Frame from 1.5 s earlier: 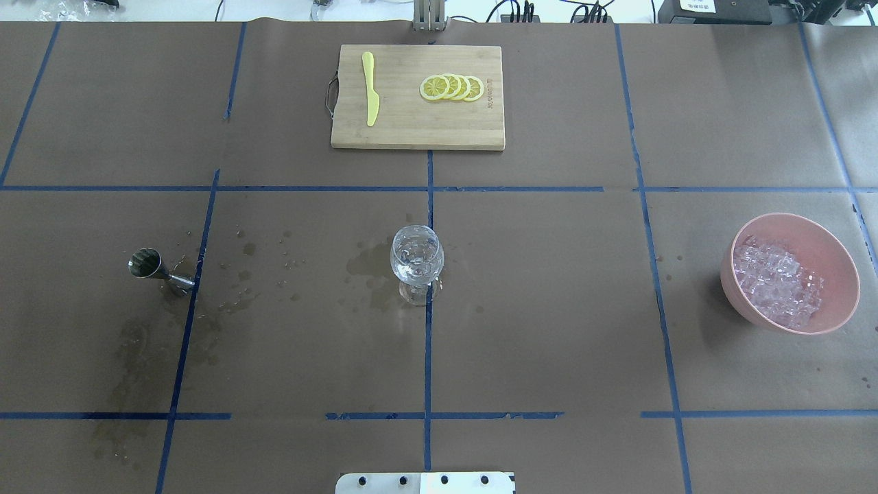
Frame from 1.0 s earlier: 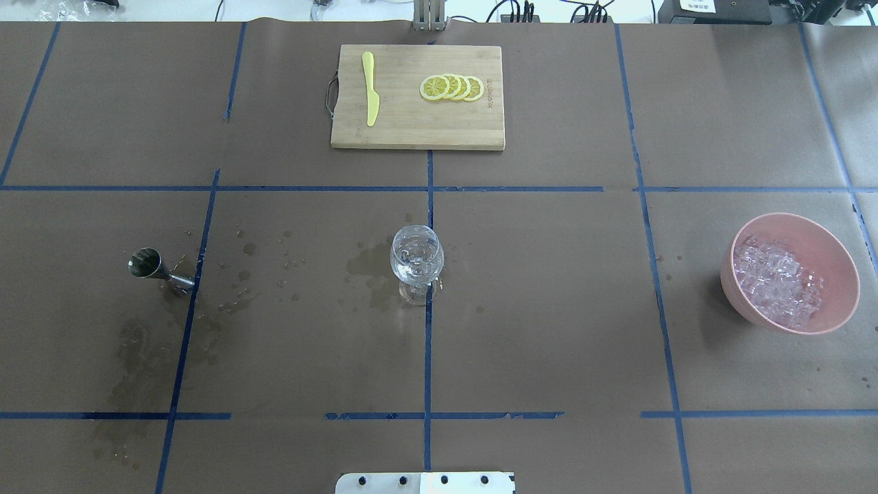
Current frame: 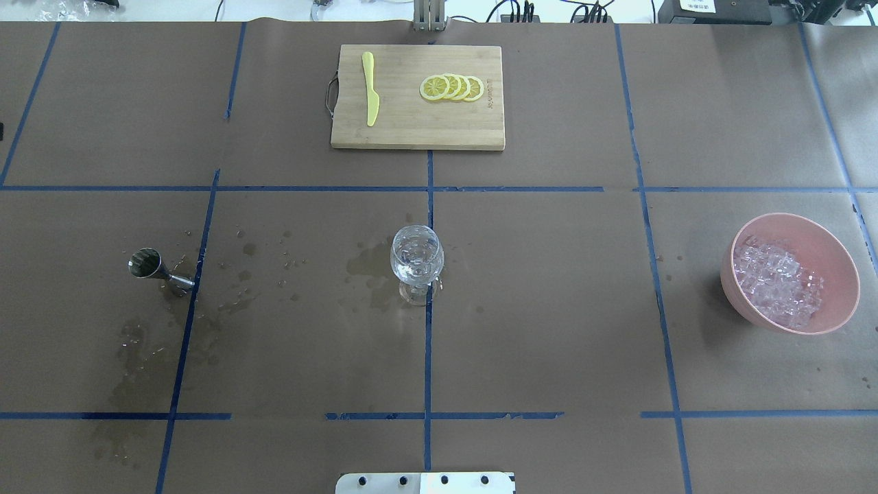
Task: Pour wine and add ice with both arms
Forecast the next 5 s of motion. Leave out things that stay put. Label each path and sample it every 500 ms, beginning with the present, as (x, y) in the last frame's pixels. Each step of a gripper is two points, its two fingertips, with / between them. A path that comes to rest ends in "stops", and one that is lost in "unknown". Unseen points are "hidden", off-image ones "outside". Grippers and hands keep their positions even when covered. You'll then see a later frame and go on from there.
robot's left gripper: outside (3, 205)/(60, 199) (67, 263)/(123, 253) (101, 309)/(159, 299) (113, 302)/(170, 294) (140, 290)/(195, 285) (145, 282)/(200, 277) (142, 274)/(195, 268) (146, 265)/(197, 259) (149, 263)/(196, 258) (154, 262)/(192, 257)

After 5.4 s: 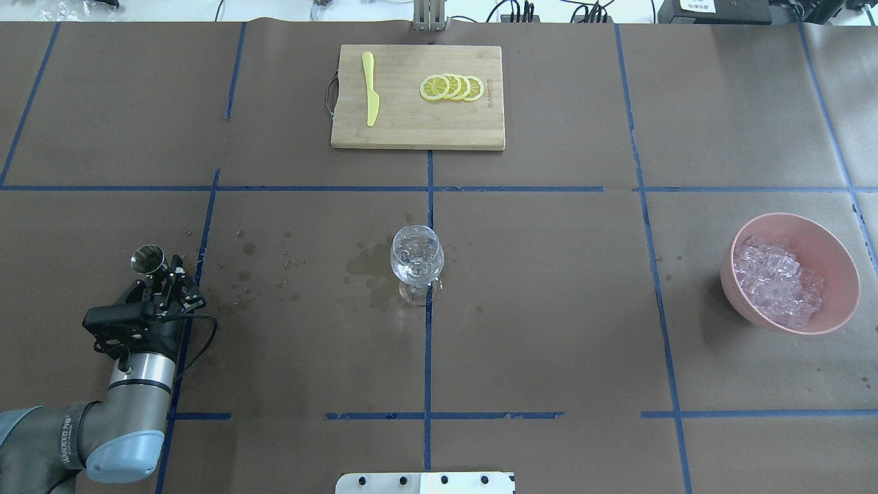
steel jigger: (162, 268) (162, 251) (164, 218) (209, 201) (255, 184) (299, 168) (327, 186) (354, 204) (370, 216) stops
robot's left gripper: (163, 258)/(183, 255) (169, 242)/(181, 240) (171, 204)/(185, 203) (233, 166)/(248, 166) (283, 157)/(298, 158) (301, 162)/(316, 165) (326, 179)/(341, 182) (361, 203)/(375, 208) (364, 206)/(377, 214) (351, 197)/(362, 206) (355, 195)/(364, 205)
robot's right gripper: outside outside outside outside (864, 137)/outside (835, 179)/outside (819, 233)/(877, 239) (815, 248)/(874, 254) stops

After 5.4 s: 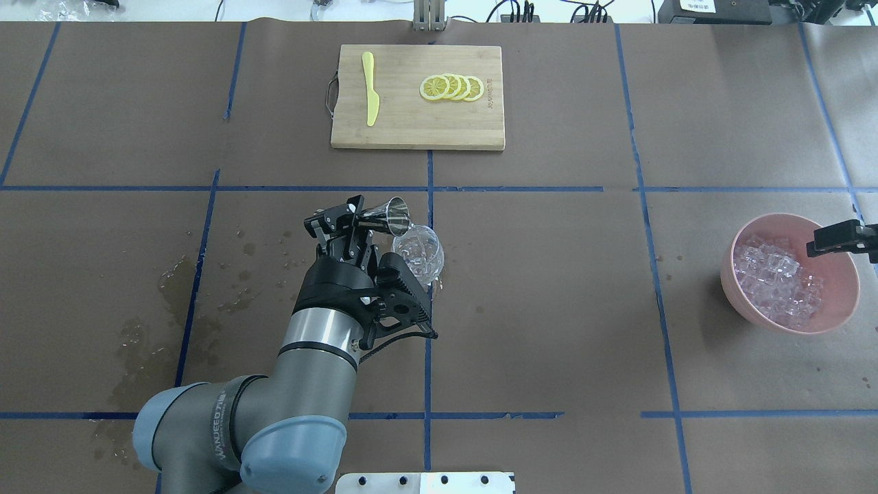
steel jigger: (366, 218) (361, 217) (355, 215) (353, 214) (351, 212) (332, 203) (306, 194) (292, 192) (288, 191) (285, 190) (280, 193)
robot's left gripper: (358, 194)/(366, 205) (353, 189)/(358, 201) (350, 186)/(353, 197) (350, 186)/(353, 197) (350, 185)/(352, 196) (333, 172)/(337, 184) (302, 164)/(308, 177) (288, 162)/(294, 174) (282, 161)/(289, 174) stops
robot's right gripper: (810, 251)/(867, 256) (808, 252)/(865, 257) (806, 252)/(863, 257) (805, 251)/(862, 256) (802, 249)/(858, 255) (800, 252)/(856, 258) (782, 258)/(836, 262) (768, 266)/(820, 269) (760, 262)/(801, 264) (767, 265)/(805, 268) (776, 272)/(811, 274)

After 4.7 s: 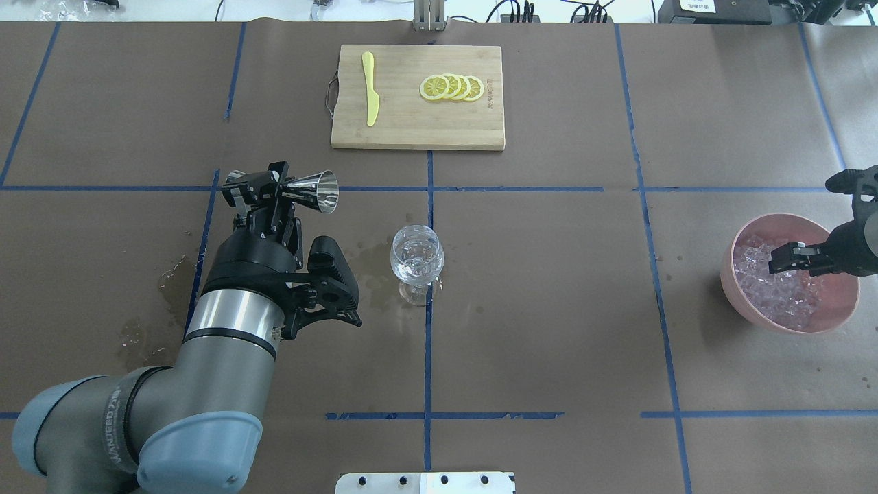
steel jigger: (284, 189) (278, 194) (274, 193) (270, 192) (260, 193) (216, 205) (172, 218) (150, 229) (143, 238) (141, 244) (151, 247)
clear ice cube: (779, 270) (779, 270) (779, 269) (778, 268) (779, 266) (787, 252) (796, 238) (791, 227) (777, 214) (760, 195) (754, 188)
robot's left gripper: (280, 160)/(287, 173) (274, 167)/(281, 180) (270, 167)/(277, 179) (264, 165)/(271, 177) (261, 162)/(268, 175) (232, 167)/(241, 179) (165, 197)/(178, 205) (153, 217)/(167, 222) (148, 227)/(162, 230) (146, 235)/(159, 236) (161, 239)/(173, 239)
robot's right gripper: (771, 268)/(808, 270) (777, 272)/(810, 275) (774, 271)/(808, 273) (773, 270)/(800, 272) (779, 268)/(794, 269) (783, 255)/(799, 255) (800, 238)/(816, 239) (793, 227)/(809, 228) (776, 212)/(791, 213) (759, 194)/(774, 196) (754, 188)/(769, 190)

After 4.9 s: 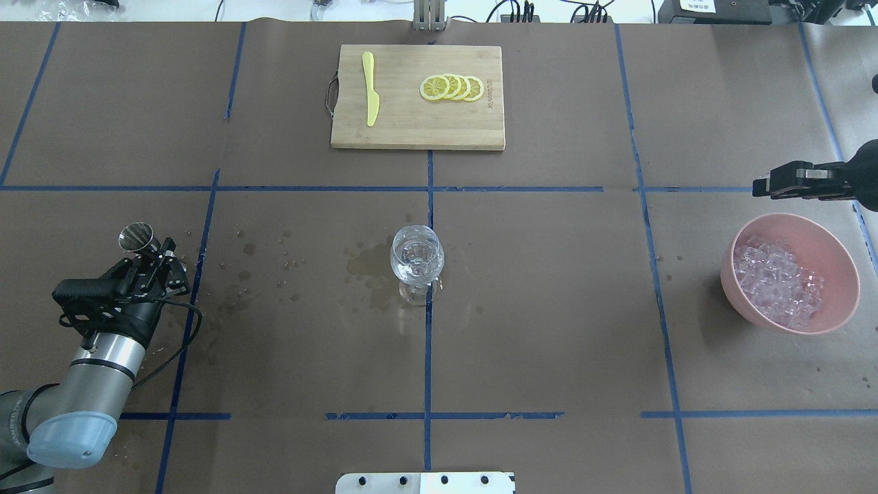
clear ice cube: (755, 188) (753, 186) (748, 185) (721, 179) (693, 172) (616, 174) (556, 166) (491, 179) (454, 203) (421, 229) (403, 248)
robot's left gripper: (160, 239)/(172, 239) (161, 242)/(172, 242) (160, 243)/(172, 242) (156, 243)/(176, 242) (145, 244)/(185, 243) (140, 258)/(193, 260) (132, 285)/(184, 290) (111, 317)/(163, 328) (99, 322)/(152, 334) (85, 304)/(139, 319) (60, 285)/(115, 302)
robot's right gripper: (754, 189)/(769, 191) (753, 187)/(768, 189) (750, 185)/(765, 187) (740, 179)/(755, 181) (701, 172)/(714, 174) (613, 174)/(627, 177) (554, 167)/(569, 170) (488, 179)/(505, 182) (432, 225)/(450, 227) (409, 245)/(427, 246) (403, 247)/(422, 248)

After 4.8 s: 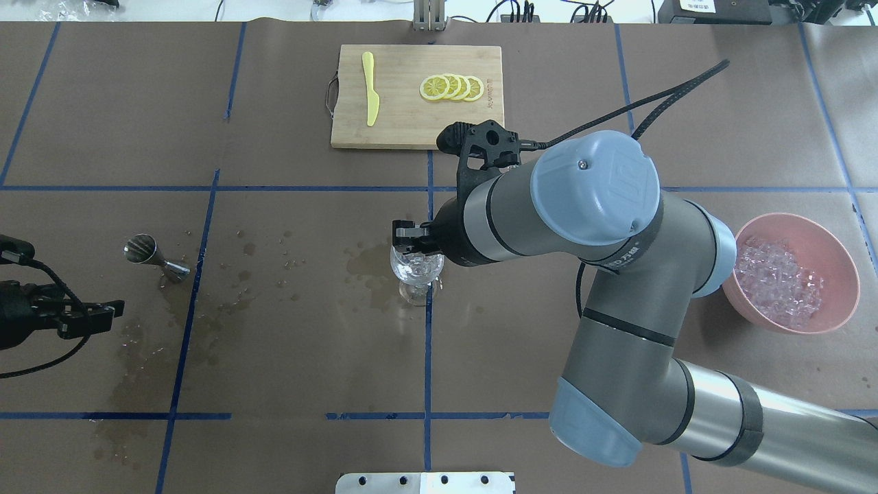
clear ice cube: (401, 246) (408, 252) (414, 258) stops
robot's left gripper: (69, 290)/(123, 306) (54, 283)/(109, 300) (40, 275)/(97, 293) outside/(51, 266) outside/(3, 221) outside outside outside outside outside outside
robot's right gripper: (406, 248)/(424, 248) (388, 243)/(435, 246) (392, 236)/(454, 242) (441, 201)/(505, 211) (536, 172)/(597, 173) (661, 147)/(723, 132) (779, 147)/(840, 131) outside outside outside outside

